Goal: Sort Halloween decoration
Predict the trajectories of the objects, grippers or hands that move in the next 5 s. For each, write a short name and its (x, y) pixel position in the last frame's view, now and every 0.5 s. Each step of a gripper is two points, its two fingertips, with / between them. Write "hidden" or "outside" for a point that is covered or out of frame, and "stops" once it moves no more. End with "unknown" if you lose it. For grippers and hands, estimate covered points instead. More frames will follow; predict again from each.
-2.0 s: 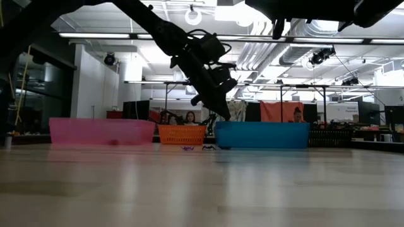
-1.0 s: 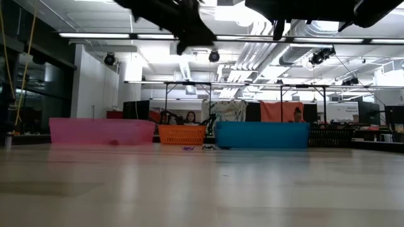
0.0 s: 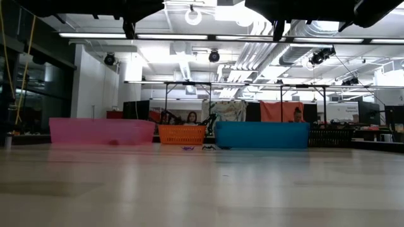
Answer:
small flat black decoration: (225, 148) (225, 148) (225, 148) (225, 148) (225, 148) (229, 137) (240, 79) (251, 21) (247, 22) (254, 64) hidden
robot's right gripper: (244, 5)/(244, 5) (236, 31)/(238, 35) (232, 116)/(242, 122) (227, 138)/(240, 142) (224, 145)/(238, 149) (229, 149)/(229, 149) (231, 82)/(231, 82) (248, 22)/(248, 22) (246, 16)/(246, 16) (237, 58)/(237, 58) (278, 126)/(278, 126)

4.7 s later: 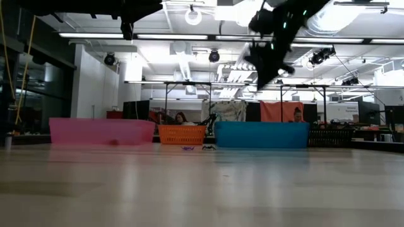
robot's left gripper: (163, 7)/(163, 3) (163, 7)/(163, 2) (163, 8)/(163, 4) (163, 10)/(163, 6) (162, 14)/(162, 10) (162, 14)/(162, 10) (162, 16)/(162, 13) (42, 45)/(18, 23) outside outside outside
robot's right gripper: (257, 90)/(257, 90) (280, 136)/(280, 136) (282, 139)/(283, 139) (256, 109)/(264, 112) (247, 31)/(247, 49) (234, 18)/(234, 19) (234, 16)/(234, 16) (236, 24)/(236, 24) (238, 32)/(238, 32) (240, 38)/(240, 38) (240, 40)/(240, 40)

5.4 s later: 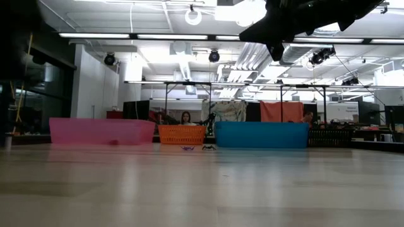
black toy spider: hidden (138, 16) (177, 13) (189, 20) (211, 54) (225, 108) (225, 125) hidden hidden hidden hidden
robot's left gripper: (33, 90)/(33, 90) (141, 14)/(141, 14) (179, 19)/(179, 19) (184, 19)/(184, 19) (208, 51)/(208, 51) (225, 108)/(225, 108) (224, 126)/(224, 126) (224, 125)/(226, 125) (208, 84)/(213, 80) (175, 13)/(175, 12) outside
robot's right gripper: (240, 39)/(240, 39) (235, 21)/(235, 21) (234, 12)/(234, 12) (234, 13)/(234, 13) (233, 1)/(233, 1) outside outside outside outside outside (234, 1)/(234, 1)

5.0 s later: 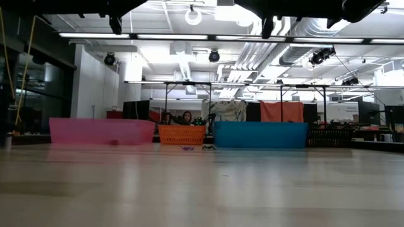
black toy spider: (209, 148) (209, 148) (209, 148) (209, 148) (212, 148) (241, 124) (263, 61) (254, 1) (245, 18) (239, 28) hidden
robot's right gripper: (234, 1)/(234, 1) (221, 42)/(221, 42) (203, 113)/(213, 118) (209, 146)/(220, 145) (215, 153)/(222, 152) (240, 124)/(240, 124) (261, 64)/(261, 64) outside outside (239, 65)/(239, 65) (241, 119)/(241, 119)

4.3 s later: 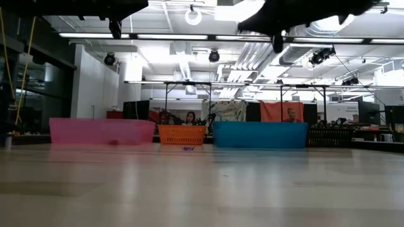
robot's left gripper: (149, 4)/(149, 4) (149, 5)/(149, 5) (149, 5)/(149, 5) (149, 5)/(149, 5) (149, 8)/(149, 8) (149, 11)/(149, 11) (149, 23)/(149, 22) (81, 19)/outside outside outside outside
robot's right gripper: (239, 27)/(239, 27) (240, 97)/(240, 97) (244, 130)/(244, 130) (238, 129)/(247, 130) (233, 82)/(240, 88) (232, 29)/(233, 44) (232, 32)/(234, 47) (233, 37)/(235, 52) (235, 47)/(239, 60) (237, 52)/(241, 64) (238, 54)/(242, 66)

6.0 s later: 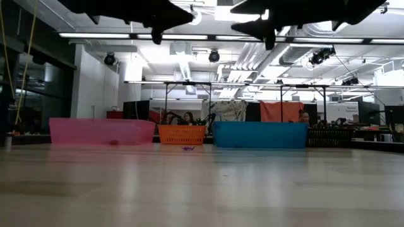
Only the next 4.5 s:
robot's left gripper: (192, 19)/(192, 19) (196, 8)/(196, 8) (193, 56)/(193, 56) (186, 119)/(186, 119) (180, 130)/(180, 130) (180, 125)/(187, 123) (194, 48)/(196, 39) (161, 6)/(161, 5) (162, 10)/(162, 10) (162, 14)/(162, 14)
robot's right gripper: (229, 14)/(230, 29) (229, 8)/(230, 23) (229, 10)/(230, 24) (229, 12)/(231, 27) (229, 14)/(232, 29) (229, 14)/(232, 29) (229, 14)/(232, 29) (229, 6)/(229, 23) (235, 14)/(234, 35) outside

